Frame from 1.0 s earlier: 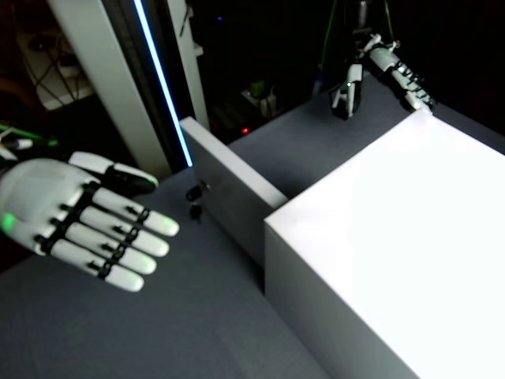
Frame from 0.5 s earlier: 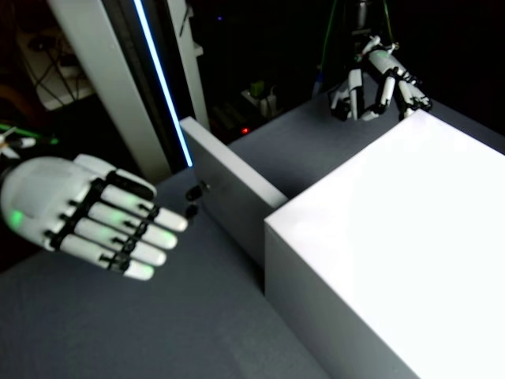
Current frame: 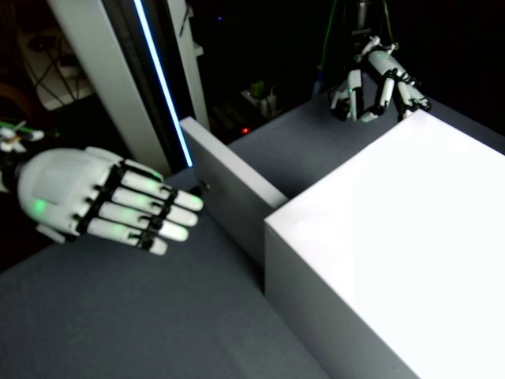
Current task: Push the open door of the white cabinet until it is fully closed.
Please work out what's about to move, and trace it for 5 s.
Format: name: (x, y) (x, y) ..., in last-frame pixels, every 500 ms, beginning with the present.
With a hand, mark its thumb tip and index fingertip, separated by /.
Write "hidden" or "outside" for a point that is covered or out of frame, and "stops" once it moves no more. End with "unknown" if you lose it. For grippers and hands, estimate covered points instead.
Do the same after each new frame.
white cabinet door: (234, 196) (234, 196) (234, 196) (245, 192) (263, 185) (282, 178) (299, 180) (324, 188) hidden hidden hidden
left robot hand: (163, 180)/(201, 205) (163, 180)/(202, 206) (167, 182)/(207, 208) (182, 178)/(223, 198) (203, 169)/(247, 181) (225, 160)/(271, 164) (254, 158)/(291, 159) (278, 156)/(312, 151) (279, 153)/(313, 149) (280, 149)/(314, 147) (280, 148)/(314, 145)
right robot hand: (354, 120)/(363, 119) (355, 120)/(364, 119) (343, 114)/(404, 117) (338, 111)/(427, 117) (340, 111)/(439, 119) (341, 111)/(451, 122) (351, 112)/(451, 121) (360, 113)/(452, 120) (363, 114)/(452, 119) (365, 115)/(451, 117) (367, 116)/(451, 116)

